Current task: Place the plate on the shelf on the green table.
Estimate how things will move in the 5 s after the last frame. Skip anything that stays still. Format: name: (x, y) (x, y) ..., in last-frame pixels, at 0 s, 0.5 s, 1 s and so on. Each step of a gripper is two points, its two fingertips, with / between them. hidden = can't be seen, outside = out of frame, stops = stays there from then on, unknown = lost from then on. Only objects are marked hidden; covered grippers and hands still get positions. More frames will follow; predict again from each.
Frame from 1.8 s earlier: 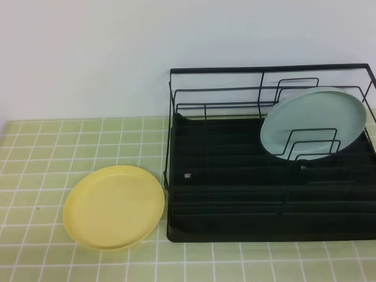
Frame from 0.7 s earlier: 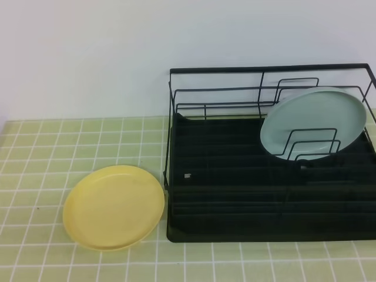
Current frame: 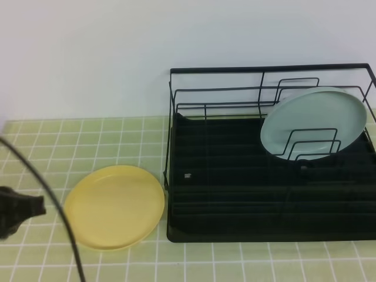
yellow plate: (114, 207) (114, 207) (114, 207) (114, 207) (113, 201) (112, 165) (167, 154) (258, 171) (285, 157) (305, 133) (324, 109)
left gripper: (43, 200)/(45, 211) (47, 175)/(42, 201) (66, 176)/(72, 202) (73, 176)/(76, 202) (72, 184)/(73, 200) (64, 158)/(65, 165) (107, 138)/(109, 144) (187, 141)/(188, 147) (209, 140)/(208, 148) (222, 136)/(222, 146) (236, 132)/(235, 145)
right gripper: outside outside outside outside outside outside outside (344, 199)/(352, 179) (343, 166)/(350, 151) (353, 130)/(359, 117) (362, 95)/(367, 82)

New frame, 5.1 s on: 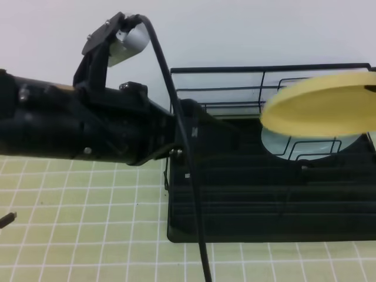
yellow plate: (328, 105) (330, 105) (328, 100) (324, 108) (317, 125) (312, 132) (310, 132) (310, 132) (310, 132) (310, 132) (315, 131)
left gripper: (239, 131)/(237, 145) (229, 151)/(227, 166) (221, 156)/(219, 171) (218, 155)/(215, 169) (218, 156)/(215, 171) (219, 157)/(216, 172) (214, 159)/(210, 174) (187, 168)/(182, 186) (189, 154)/(186, 166) (224, 128)/(222, 136) (261, 120)/(259, 128)
right gripper: (364, 88)/(369, 75) (358, 85)/(363, 73) (352, 78)/(356, 68) (344, 87)/(347, 76) (333, 104)/(337, 94) (328, 111)/(332, 93) (336, 97)/(341, 74) outside outside outside outside

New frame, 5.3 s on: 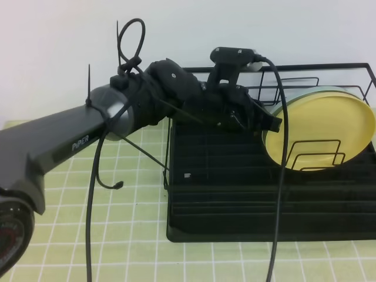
left gripper: (281, 120)/(279, 129) (262, 114)/(258, 123) (217, 139)/(211, 162) (161, 139)/(151, 212) (168, 150)/(157, 226) (9, 183)/(22, 256) outside outside outside outside outside

